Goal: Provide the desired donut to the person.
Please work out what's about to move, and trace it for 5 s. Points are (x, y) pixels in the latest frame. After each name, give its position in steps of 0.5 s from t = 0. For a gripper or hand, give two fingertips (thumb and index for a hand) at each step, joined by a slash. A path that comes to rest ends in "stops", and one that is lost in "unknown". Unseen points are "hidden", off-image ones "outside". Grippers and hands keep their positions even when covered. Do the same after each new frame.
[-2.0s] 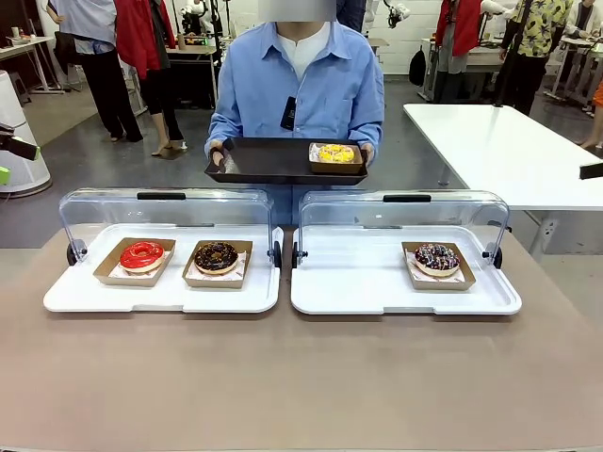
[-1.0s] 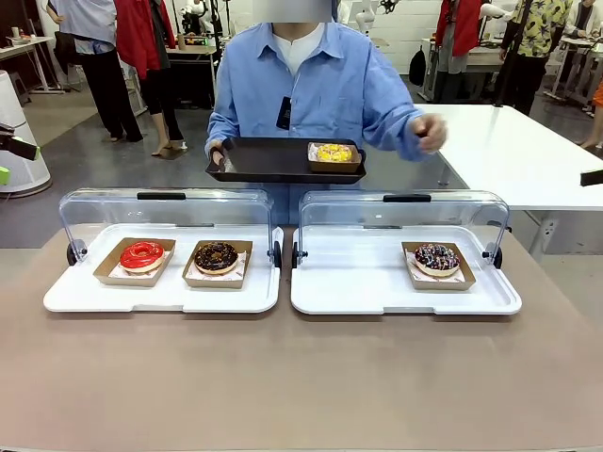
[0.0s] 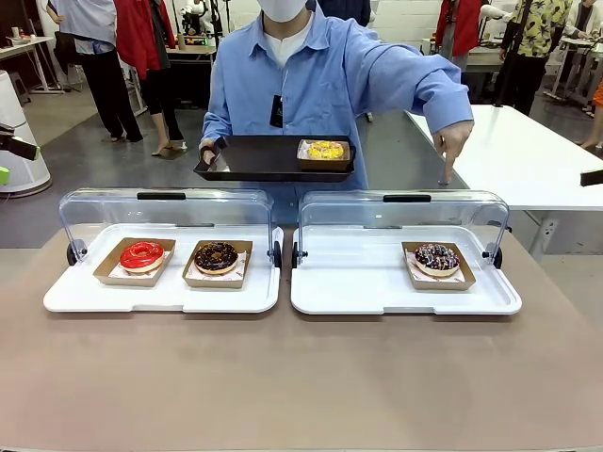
hand on the right: (440, 155)/(448, 182) (429, 154)/(442, 182) (424, 152)/(439, 182) (425, 149)/(439, 180) (429, 149)/(440, 182) (430, 149)/(441, 183) (432, 151)/(443, 183) outside outside outside outside
robot's right gripper: (581, 181)/outside (581, 181)/outside (570, 188)/(592, 213) (518, 207)/(537, 232) (472, 236)/(490, 257) (471, 236)/(489, 257) (470, 236)/(488, 258) (444, 248)/(455, 276) (437, 253)/(447, 283) (438, 258)/(450, 289) (437, 257)/(450, 288)

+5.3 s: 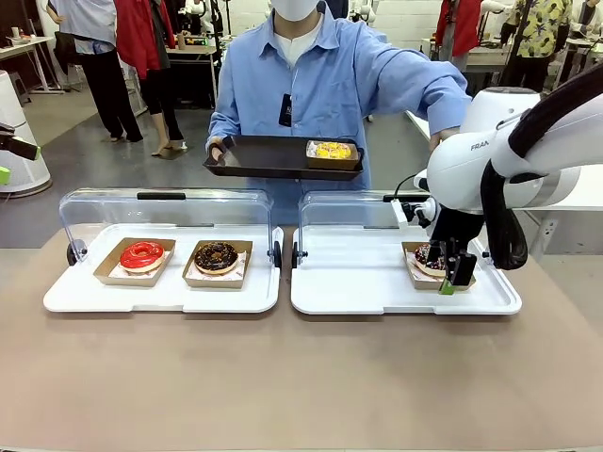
chocolate donut with pastel sprinkles in a cardboard box: (438, 265) (438, 265) (438, 265) (438, 265) (438, 265) (438, 265) (438, 264) (438, 263) (441, 261) (448, 250) (460, 223)
hand on the right: (432, 154)/(444, 185) (432, 155)/(443, 185) (432, 156)/(443, 185) (431, 155)/(443, 186) (431, 153)/(443, 185) (431, 153)/(443, 184) (432, 152)/(443, 183) (432, 148)/(442, 177) (424, 137)/(430, 158) (389, 146)/(391, 164) (363, 150)/(366, 169)
robot's right gripper: (433, 261)/(446, 292) (421, 261)/(431, 291) (419, 262)/(429, 293) (421, 265)/(430, 294) (418, 266)/(426, 295) (419, 282)/(420, 286) (419, 282)/(420, 285) (421, 283)/(421, 284) (426, 285)/(426, 285) (431, 281)/(431, 282) (439, 245)/(439, 246)

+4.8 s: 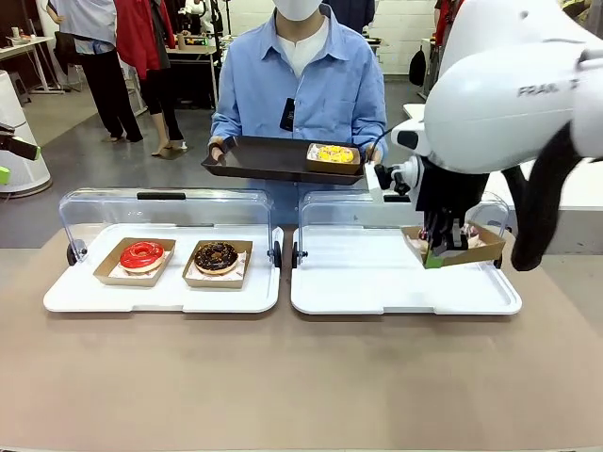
chocolate donut with pastel sprinkles in a cardboard box: (453, 244) (465, 199) (461, 185) (461, 185) (461, 185) (461, 185) (449, 177) (388, 138) (336, 109) (313, 123) (291, 136)
black serving tray: (285, 160) (285, 159) (285, 156) (286, 160) (291, 176) stops
yellow donut in a cardboard box: (334, 158) (334, 158) (336, 156) (342, 159) (353, 172) (356, 175) stops
hand on the left: (222, 143)/(219, 159) (223, 141)/(219, 158) (220, 138)/(217, 155) (214, 140)/(208, 159) (212, 153)/(203, 176) (213, 154)/(204, 178) (214, 153)/(204, 177) (213, 153)/(204, 176) (212, 153)/(204, 176) stops
hand on the right: (367, 152)/(367, 169) (359, 148)/(365, 168) (362, 147)/(366, 166) (368, 149)/(373, 168) (383, 158)/(389, 177) (386, 160)/(393, 178) (387, 159)/(394, 177) stops
robot's right gripper: (434, 263)/(434, 263) (439, 213)/(439, 214) (436, 207)/(436, 208) (436, 207)/(436, 208) (436, 207)/(436, 208) (436, 207)/(436, 208) (435, 206)/(435, 207) (374, 150)/(374, 150) (309, 121)/(309, 122) (267, 136)/(267, 136) (253, 159)/(253, 159)

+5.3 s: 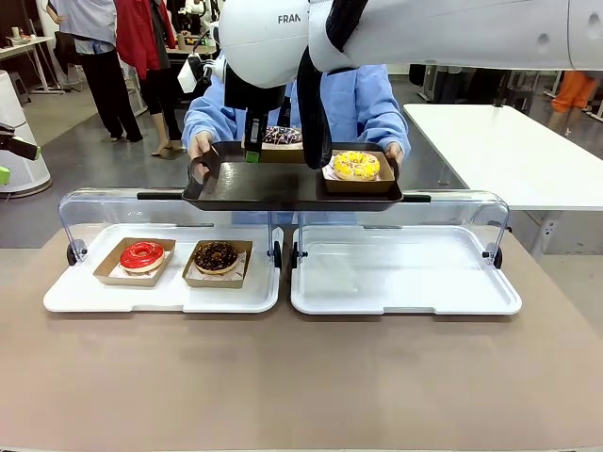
chocolate donut with pastel sprinkles in a cardboard box: (277, 144) (275, 153) (274, 162) (272, 169) (271, 172) (268, 172) (265, 169) hidden hidden hidden hidden
black serving tray: (293, 176) (292, 176) (291, 176) (290, 176) (288, 178) (285, 177) (290, 173) (332, 165) (374, 157) (416, 150) (464, 147)
hand on the left: (207, 151)/(204, 173) (206, 151)/(203, 173) (205, 151)/(203, 173) (204, 152)/(202, 173) (201, 154)/(199, 175) (198, 154)/(196, 175) (205, 150)/(204, 170) (258, 147)/(258, 165) (310, 144)/(313, 160) (351, 141)/(356, 155) outside
hand on the right: (389, 155)/(394, 173) (388, 156)/(392, 174) (387, 156)/(391, 174) (386, 156)/(390, 175) (384, 157)/(388, 176) (380, 158)/(385, 176) (377, 155)/(383, 173) outside outside outside outside
robot's right gripper: (253, 159)/(253, 159) (253, 165)/(253, 165) (249, 176)/(249, 176) (252, 164)/(247, 185) (254, 162)/(248, 188) (260, 158)/(253, 187) (280, 149)/(278, 186) (375, 190)/(380, 236) (425, 205)/(428, 249) stops

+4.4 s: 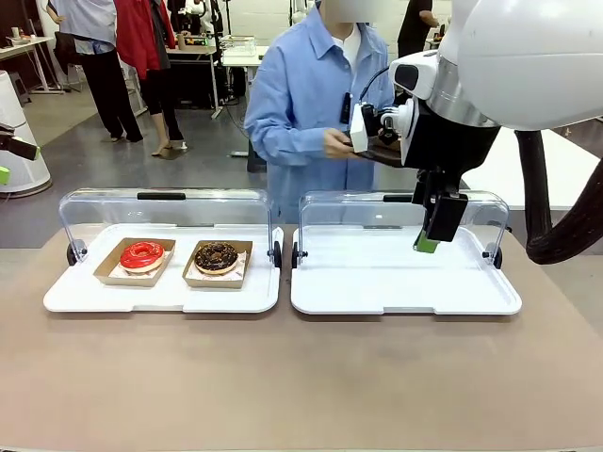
chocolate donut with pastel sprinkles in a cardboard box: hidden hidden (504, 145) (517, 154) (523, 160) stops
black serving tray: (407, 151) (452, 146) (509, 151) (525, 158) (526, 162) stops
yellow donut in a cardboard box: hidden hidden (490, 133) (499, 139) (502, 145) stops
hand on the left: (351, 141)/(356, 155) outside (506, 163)/(503, 171) (537, 170)/(545, 178) (543, 180)/(550, 189) (546, 186)/(552, 195) stops
robot's right gripper: (421, 204)/(425, 249) (421, 204)/(425, 248) (421, 204)/(425, 248) (423, 203)/(427, 247) (534, 178)/(571, 217) outside outside outside outside outside outside

